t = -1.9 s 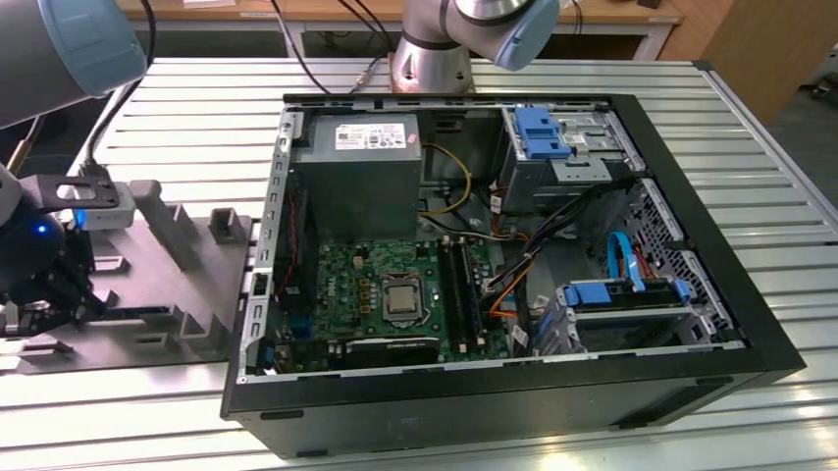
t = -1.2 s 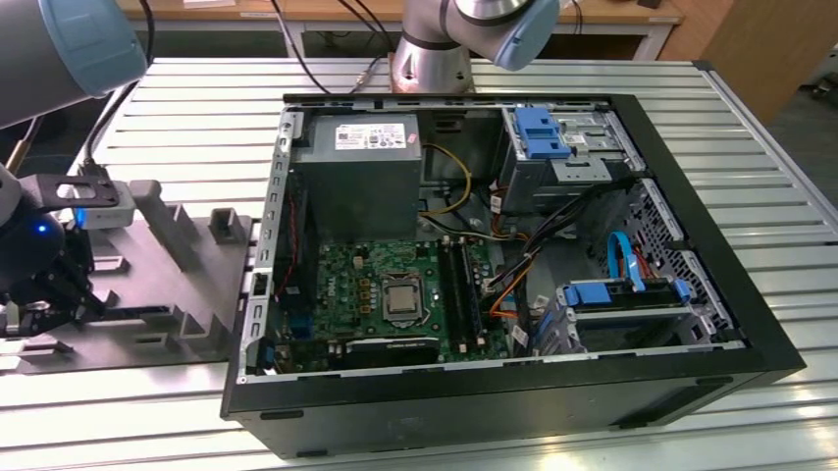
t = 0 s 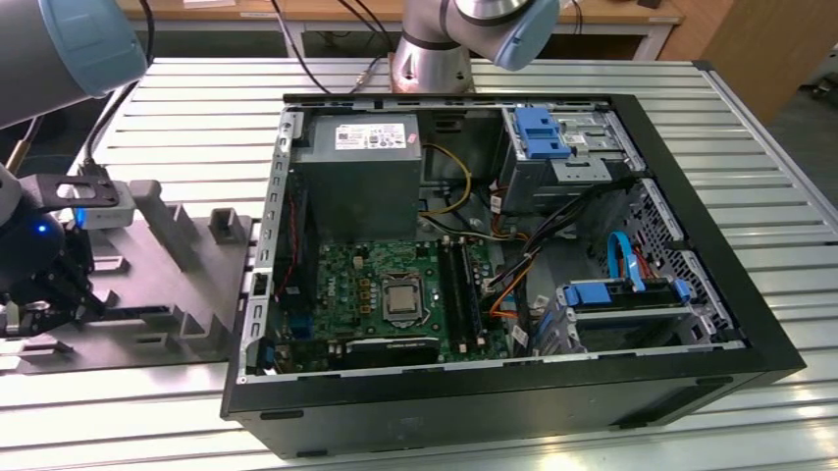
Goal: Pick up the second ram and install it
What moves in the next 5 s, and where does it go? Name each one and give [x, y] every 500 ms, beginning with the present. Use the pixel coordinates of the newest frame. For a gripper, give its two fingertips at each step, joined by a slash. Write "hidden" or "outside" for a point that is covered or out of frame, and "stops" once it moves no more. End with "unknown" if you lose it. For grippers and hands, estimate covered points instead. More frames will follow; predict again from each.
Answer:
RAM module: [111, 314] [102, 306] [92, 297] [80, 287] [67, 276] [54, 264] [38, 251] [21, 238] [9, 222] [2, 206] [0, 188]
gripper: [97, 314]/[97, 315] [93, 310]/[93, 311] [77, 296]/[76, 298] [63, 285]/[63, 287] [49, 274]/[49, 275] [35, 262]/[34, 263] [19, 249]/[18, 250] [1, 234]/[1, 236] outside outside outside

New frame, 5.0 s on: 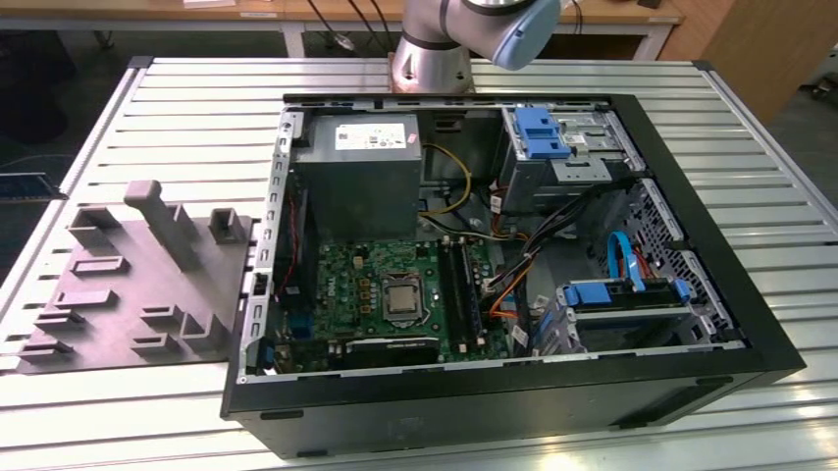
RAM module: [0, 188] [0, 183] [0, 183] [0, 183] [3, 182] [16, 181] [30, 181] [45, 181] [65, 180] [87, 179] [110, 178]
gripper: outside outside outside outside outside outside [14, 177]/[13, 179] [34, 177]/[33, 178] [54, 176]/[53, 178] [76, 176]/[76, 177] [100, 175]/[99, 177]

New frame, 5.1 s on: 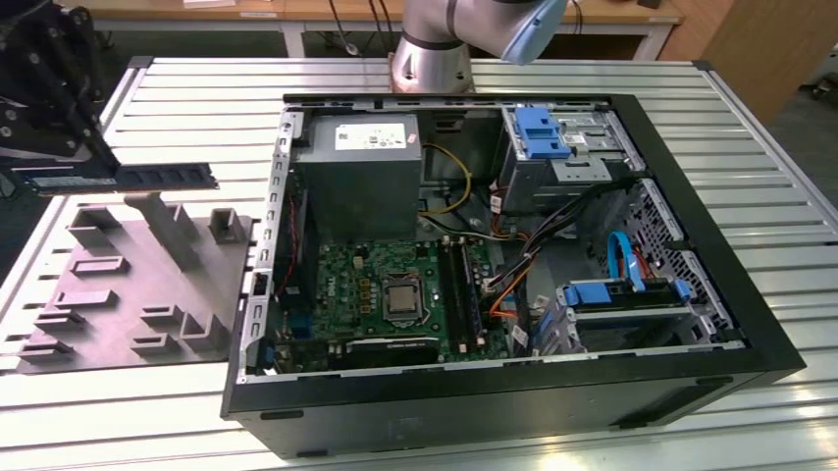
RAM module: [115, 178] [140, 177] [165, 177] [188, 176] [211, 175] [234, 174] [256, 174] [279, 173] [302, 173] [326, 172] [350, 171]
gripper: [105, 175]/[104, 176] [132, 174]/[131, 176] [159, 174]/[158, 175] [184, 173]/[183, 174] [207, 172]/[206, 174] [228, 172]/[227, 173] [249, 171]/[249, 173] [271, 171]/[271, 172] [295, 170]/[295, 171] [319, 170]/[319, 171] [345, 169]/[345, 170]

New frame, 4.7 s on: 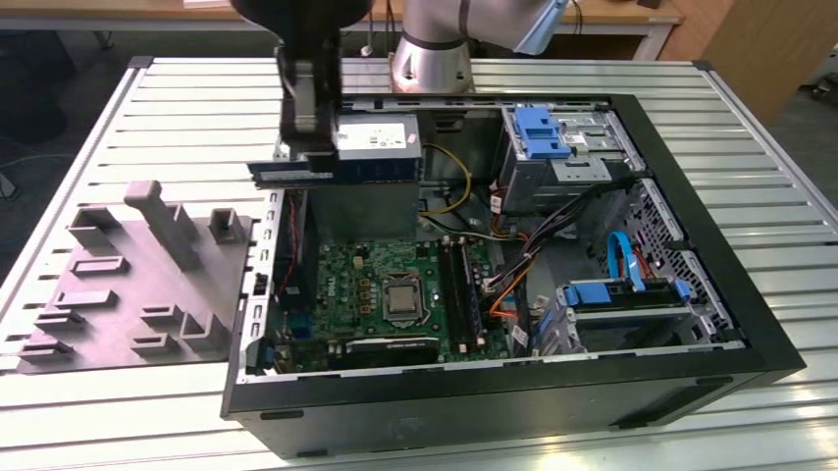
RAM module: [335, 171] [360, 171] [382, 171] [391, 171] [393, 170] [395, 170] [398, 174] [401, 180] [405, 186] [408, 191] [412, 198]
gripper: [329, 169]/[329, 171] [355, 169]/[355, 170] [372, 169]/[372, 170] [383, 168]/[383, 169] [384, 168]/[384, 169] [384, 166]/[384, 168] [387, 171]/[387, 173] [392, 178]/[392, 179] [398, 184]/[398, 185] [403, 190]/[403, 191] [407, 196]/[407, 197]

